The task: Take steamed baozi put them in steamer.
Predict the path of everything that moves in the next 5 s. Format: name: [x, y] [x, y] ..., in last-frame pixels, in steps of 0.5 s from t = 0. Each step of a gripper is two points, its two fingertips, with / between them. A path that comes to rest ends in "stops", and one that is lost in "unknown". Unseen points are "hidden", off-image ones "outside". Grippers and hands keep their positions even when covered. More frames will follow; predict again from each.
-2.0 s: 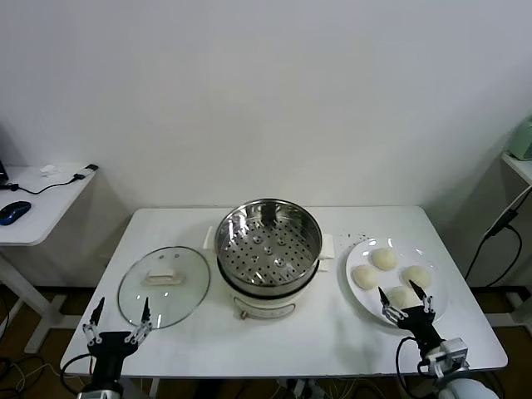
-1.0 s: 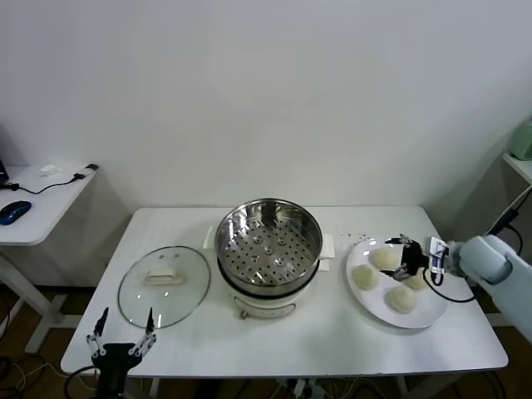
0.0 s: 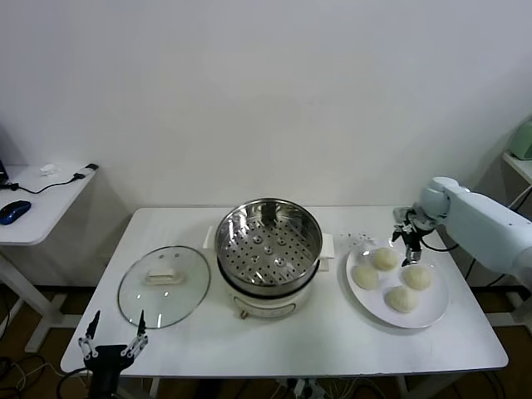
white baozi: [384, 259] [383, 259] [381, 257] [372, 240] [326, 195] [276, 200] [269, 225] [271, 233] stops
robot's right gripper: [391, 245]/[400, 270] [385, 250]/[393, 274] [384, 253]/[390, 270] [366, 221]/[376, 237] [299, 183]/[319, 191] [259, 209]/[280, 209] [261, 230]/[281, 229] [257, 232]/[286, 231] [278, 198]/[309, 207] [347, 204]/[359, 231] [369, 250]/[376, 277]

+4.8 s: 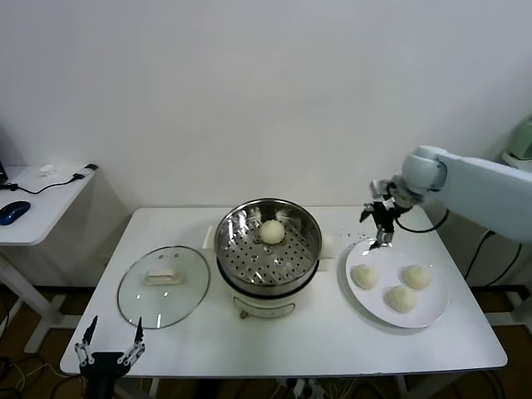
white baozi: [365, 277] [365, 277] [363, 276] [357, 251] [351, 225] [306, 207] [261, 221] [245, 246] [245, 251] stops
robot's right gripper: [366, 235]/[374, 262] [369, 261]/[375, 287] [365, 266]/[369, 289] [366, 266]/[369, 283] [358, 225]/[360, 241] [295, 195]/[296, 212] [253, 222]/[255, 240] [248, 243]/[250, 260] [248, 234]/[251, 261] [294, 210]/[301, 238] [373, 240]/[382, 269]

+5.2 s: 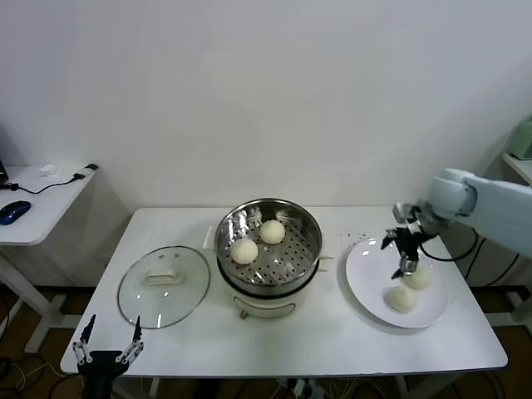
white baozi: [402, 298] [402, 298] [402, 298] [378, 275] [338, 237] [295, 210] [270, 253] [268, 273] stops
robot's left gripper: [93, 313]/[137, 313] [92, 317]/[136, 317] [92, 318]/[135, 318] [93, 318]/[136, 318] [96, 318]/[140, 318] [99, 318]/[142, 319] [97, 321]/[140, 322] [98, 323]/[140, 324] [99, 321]/[141, 323] [104, 314]/[146, 316] [103, 314]/[146, 316]
robot's right gripper: [388, 259]/[397, 288] [398, 282]/[408, 311] [399, 290]/[406, 313] [397, 286]/[403, 304] [351, 217]/[366, 232] [279, 215]/[300, 217] [259, 261]/[280, 258] [257, 277]/[281, 274] [253, 264]/[286, 262] [295, 209]/[319, 231] [380, 224]/[391, 251]

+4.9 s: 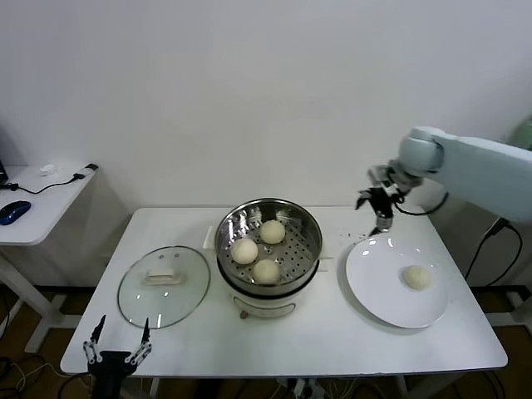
white baozi: [416, 277] [416, 277] [416, 277] [414, 276] [403, 262] [352, 214] [303, 204] [289, 235] [297, 249] stops
robot's right gripper: [367, 216]/[378, 243] [411, 253]/[420, 281] [416, 264]/[423, 291] [415, 269]/[420, 289] [406, 257]/[409, 273] [353, 200]/[354, 216] [301, 202]/[303, 219] [292, 230]/[294, 248] [298, 242]/[300, 261] [296, 232]/[299, 258] [302, 203]/[303, 230]

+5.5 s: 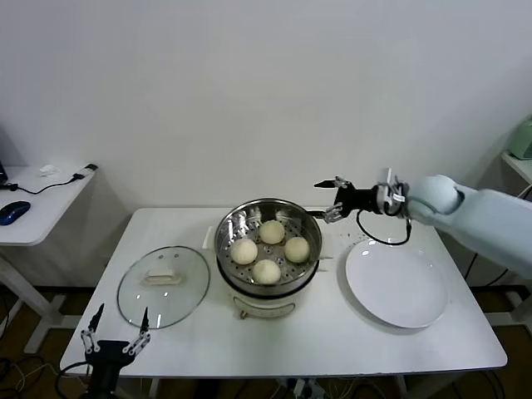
glass lid with white handle: [164, 287] [164, 287] [164, 287] [164, 287] [164, 287] [164, 287] [164, 287] [160, 285] [157, 283] [134, 272] [132, 251]
robot's left gripper: [102, 302]/[145, 305] [99, 299]/[142, 304] [99, 285]/[134, 300] [122, 278]/[136, 299] [151, 267]/[160, 287] [158, 254]/[165, 274] [156, 250]/[162, 270] [155, 250]/[161, 264] [157, 255]/[158, 258] [130, 242]/[131, 244] [119, 216]/[121, 218]
robot's right gripper: [316, 189]/[305, 216] [341, 187]/[320, 207] [368, 220]/[342, 234] [388, 246]/[360, 255] [395, 258]/[367, 266] [399, 260]/[370, 268] [398, 263]/[369, 271] [401, 264]/[372, 272] [402, 263]/[373, 271] [404, 257]/[375, 265] [405, 251]/[376, 259]

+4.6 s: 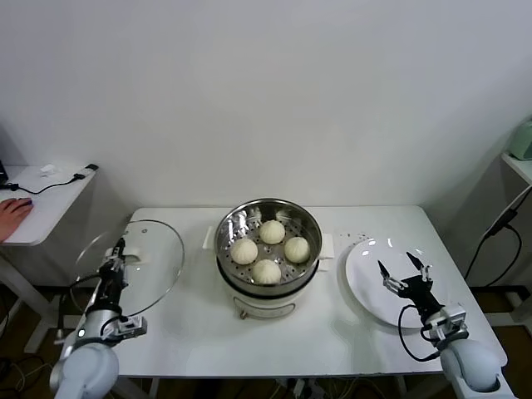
glass lid with white handle: [129, 269] [133, 246] [199, 225] [249, 227] [266, 237] [268, 242] stops
robot's left gripper: [124, 238]/[125, 240] [127, 211]/[128, 213] [193, 188]/[194, 190] [246, 191]/[246, 193] [264, 201]/[264, 203] [266, 208]/[267, 210] [267, 209]/[267, 211] [265, 210]/[266, 218] [255, 205]/[260, 228] [208, 210]/[227, 234] [148, 233]/[185, 246]
robot's right gripper: [404, 255]/[375, 263] [404, 250]/[375, 258] [406, 248]/[377, 255] [413, 249]/[384, 256] [414, 250]/[385, 257] [415, 251]/[386, 258] [416, 252]/[387, 259] [419, 252]/[390, 259] [420, 252]/[390, 259] [418, 250]/[389, 258] [412, 248]/[382, 255]

